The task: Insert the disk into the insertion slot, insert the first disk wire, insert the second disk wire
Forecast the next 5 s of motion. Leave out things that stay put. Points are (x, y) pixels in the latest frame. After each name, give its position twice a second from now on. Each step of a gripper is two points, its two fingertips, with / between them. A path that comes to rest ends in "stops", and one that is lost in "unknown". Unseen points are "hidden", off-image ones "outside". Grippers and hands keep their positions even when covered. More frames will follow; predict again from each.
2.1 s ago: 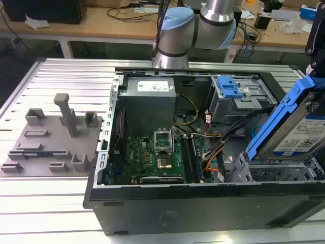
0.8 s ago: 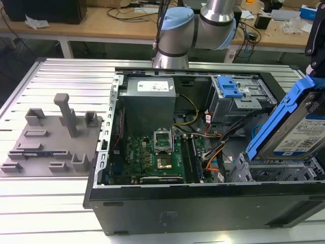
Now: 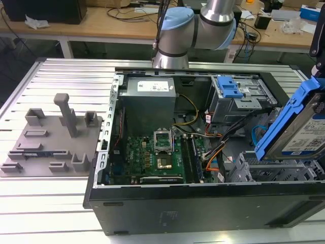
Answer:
hard disk in blue caddy: (312, 123) (313, 123) (313, 122) (312, 121) (312, 121) (311, 119) (309, 118) (307, 116) (306, 115) (304, 116) (302, 118)
gripper: (311, 96)/(323, 111) (312, 96)/(324, 111) (311, 95)/(322, 109) (311, 95)/(322, 109) (310, 94)/(322, 108) (308, 92)/(319, 106) (306, 91)/(317, 105) (305, 91)/(315, 104) (302, 90)/(313, 104) (301, 92)/(311, 105) (300, 93)/(309, 107)

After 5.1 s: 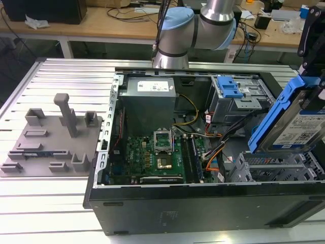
hard disk in blue caddy: (302, 118) (301, 120) (300, 121) (299, 123) (298, 124) (297, 125) (297, 126) (296, 127) (294, 130) (292, 133) (289, 137)
gripper: (299, 93)/(309, 107) (298, 96)/(308, 109) (296, 98)/(306, 112) (295, 100)/(304, 113) (295, 100)/(304, 114) (295, 101)/(304, 114) (294, 101)/(304, 115) (294, 103)/(303, 116) (293, 106)/(301, 119) (290, 109)/(299, 122) (287, 114)/(295, 127)

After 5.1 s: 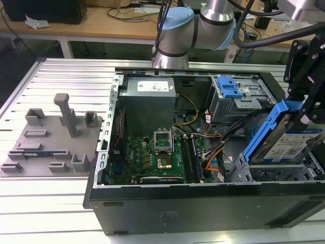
hard disk in blue caddy: (289, 137) (286, 142) (282, 146) (277, 153) (271, 160) (264, 168) (259, 174) stops
gripper: (286, 115)/(294, 128) (283, 120)/(290, 133) (279, 126)/(286, 139) (277, 127)/(285, 143) (276, 125)/(287, 144) (276, 125)/(287, 144) (276, 125)/(287, 144) (276, 125)/(287, 145) (275, 124)/(286, 143) (266, 110)/(276, 126) (268, 112)/(280, 124)

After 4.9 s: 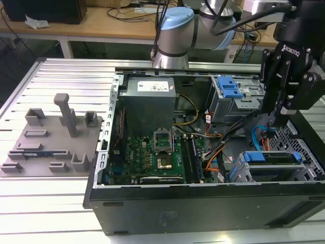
gripper: (267, 111)/(279, 124) (269, 112)/(281, 123) (276, 115)/(288, 127) (285, 118)/(298, 129) (289, 121)/(302, 132) (289, 124)/(302, 134) (287, 123)/(299, 132) (283, 117)/(294, 125) (281, 113)/(291, 120) (277, 113)/(286, 121) (274, 114)/(283, 120)

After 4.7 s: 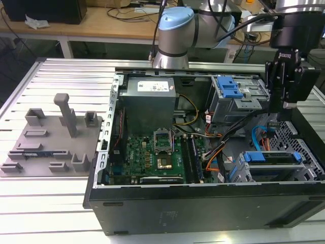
gripper: (275, 113)/(285, 120) (274, 115)/(283, 122) (273, 117)/(283, 124) (272, 119)/(280, 126) (272, 120)/(280, 127) (272, 121)/(281, 128) (273, 122)/(282, 128) (274, 124)/(279, 128) stops

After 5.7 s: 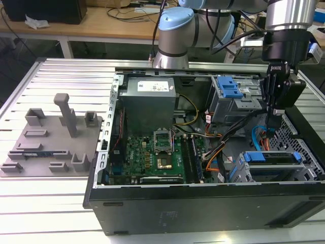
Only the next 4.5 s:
red-orange disk wire with black connector: (268, 136) (268, 136) (268, 137) (268, 139) (269, 141) (269, 142) (270, 143) (269, 142) (267, 141) (265, 140)
gripper: (274, 125)/(276, 126) (274, 125)/(276, 126) (274, 125)/(276, 126) (277, 129)/(279, 130) (278, 133)/(279, 135) (278, 136)/(279, 137) (280, 140)/(282, 142) (277, 137)/(278, 139) (272, 132)/(274, 134) (269, 126)/(270, 129)

